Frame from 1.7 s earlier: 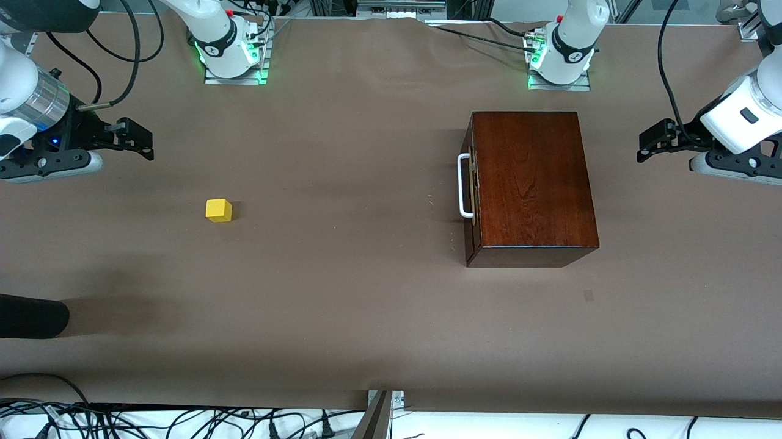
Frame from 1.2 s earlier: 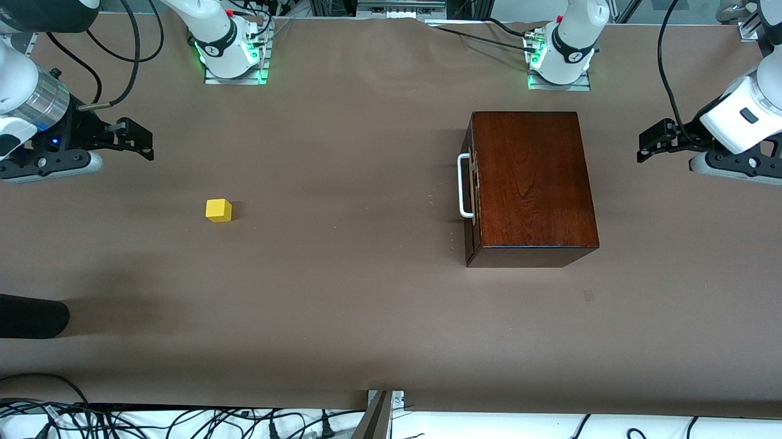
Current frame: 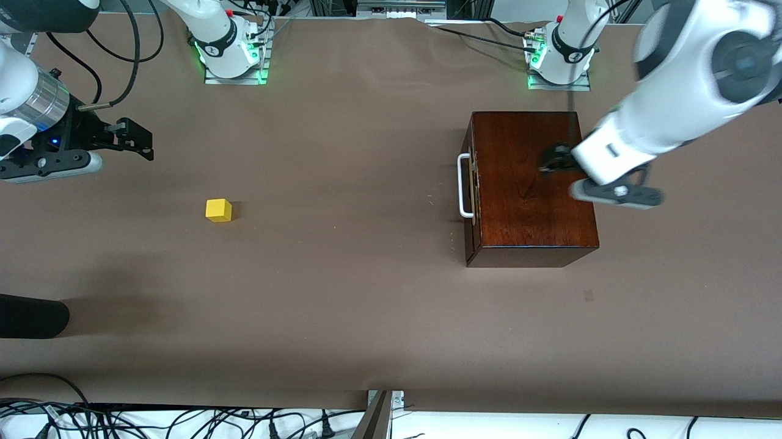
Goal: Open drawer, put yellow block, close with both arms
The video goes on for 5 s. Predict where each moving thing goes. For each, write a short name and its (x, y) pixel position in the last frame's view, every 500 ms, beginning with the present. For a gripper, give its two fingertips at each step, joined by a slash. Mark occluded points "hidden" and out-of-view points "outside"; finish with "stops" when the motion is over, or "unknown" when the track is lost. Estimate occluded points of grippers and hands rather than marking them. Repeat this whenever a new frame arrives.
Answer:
wooden drawer with white handle: (518, 187) (518, 187) (518, 187) (518, 187) (518, 187) (517, 187) (514, 187) (497, 187) (486, 187) (483, 187) (479, 187)
robot's left gripper: (543, 171)/(587, 178) (455, 164)/(495, 172) (433, 176)/(470, 177) (437, 183)/(472, 184) (433, 187)/(467, 187) (430, 192)/(463, 191) (422, 196)/(456, 195) (403, 193)/(437, 193) (392, 193)/(427, 193) (393, 193)/(427, 193) (388, 185)/(421, 186)
robot's right gripper: (101, 164)/(150, 157) (101, 164)/(150, 157) (100, 165)/(149, 158) (100, 166)/(149, 159) (98, 169)/(147, 163) (96, 176)/(146, 169) (96, 185)/(145, 179) (114, 189)/(160, 181) (141, 207)/(182, 200) (169, 217)/(206, 211) (186, 215)/(220, 210)

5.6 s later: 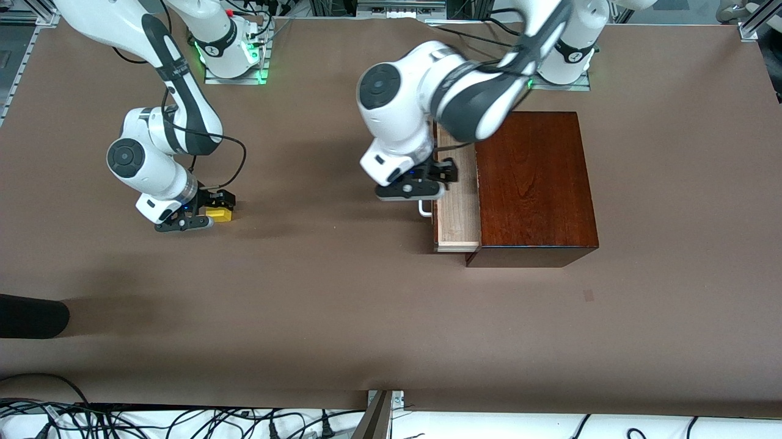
yellow block: (219, 210) (219, 210) (218, 213) (235, 207) (278, 194) (345, 175) (412, 156) (449, 148) (454, 152) (455, 156) (453, 160)
robot's left gripper: (408, 187)/(446, 186) (496, 190)/(541, 197) (592, 175)/(643, 183) (644, 176)/(691, 179) (654, 161)/(704, 163) stops
robot's right gripper: (197, 211)/(229, 208) (205, 213)/(232, 211) (209, 217)/(228, 215) (209, 217)/(230, 212) (283, 200)/(304, 188) (388, 168)/(402, 151) (441, 157)/(446, 139) (448, 165)/(450, 147) (455, 164)/(456, 147) (456, 166)/(457, 149) (453, 170)/(453, 154)

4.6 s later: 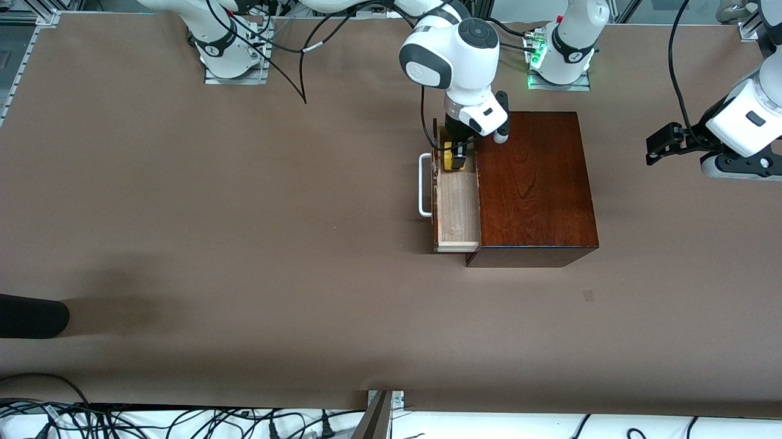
yellow block: (455, 157) (452, 161) (452, 165) (452, 167) (452, 167) hidden hidden (452, 167) (466, 168) hidden hidden
wooden drawer with white handle: (479, 187) (479, 187) (479, 187) (479, 187) (479, 187) (479, 187) (479, 187) (479, 187) (494, 187) (513, 187) (518, 187)
robot's left gripper: (650, 159)/(700, 163) (650, 159)/(700, 163) (650, 159)/(700, 163) (636, 152)/(686, 157) (582, 136)/(629, 150) (492, 123)/(519, 156) (419, 154)/(428, 190) (405, 167)/(407, 200) (426, 169)/(427, 202) (451, 166)/(455, 200) (451, 165)/(457, 199)
robot's right gripper: (455, 167)/(456, 151) (452, 171)/(452, 155) (452, 176)/(452, 152) (450, 185)/(456, 154) (372, 201)/(395, 165) (213, 225)/(259, 189) (121, 181)/(170, 157) (101, 172)/(149, 157) (103, 169)/(151, 158) (101, 163)/(150, 154) (102, 160)/(150, 152)

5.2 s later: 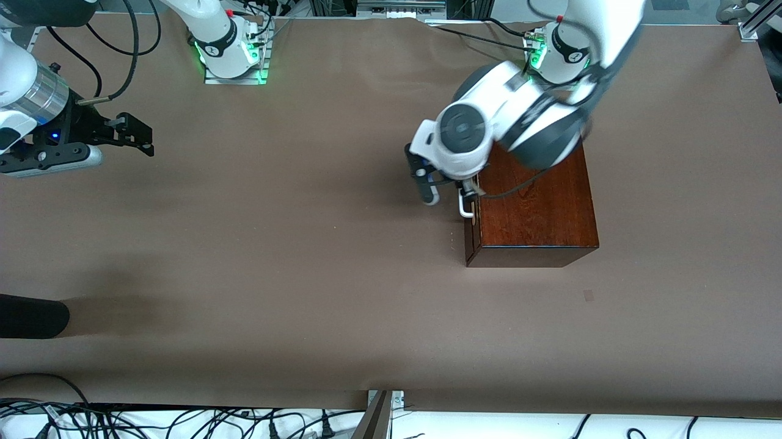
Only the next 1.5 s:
robot's left gripper: (452, 156)/(466, 191) (552, 150)/(588, 181) (646, 171)/(693, 191) (651, 156)/(701, 162)

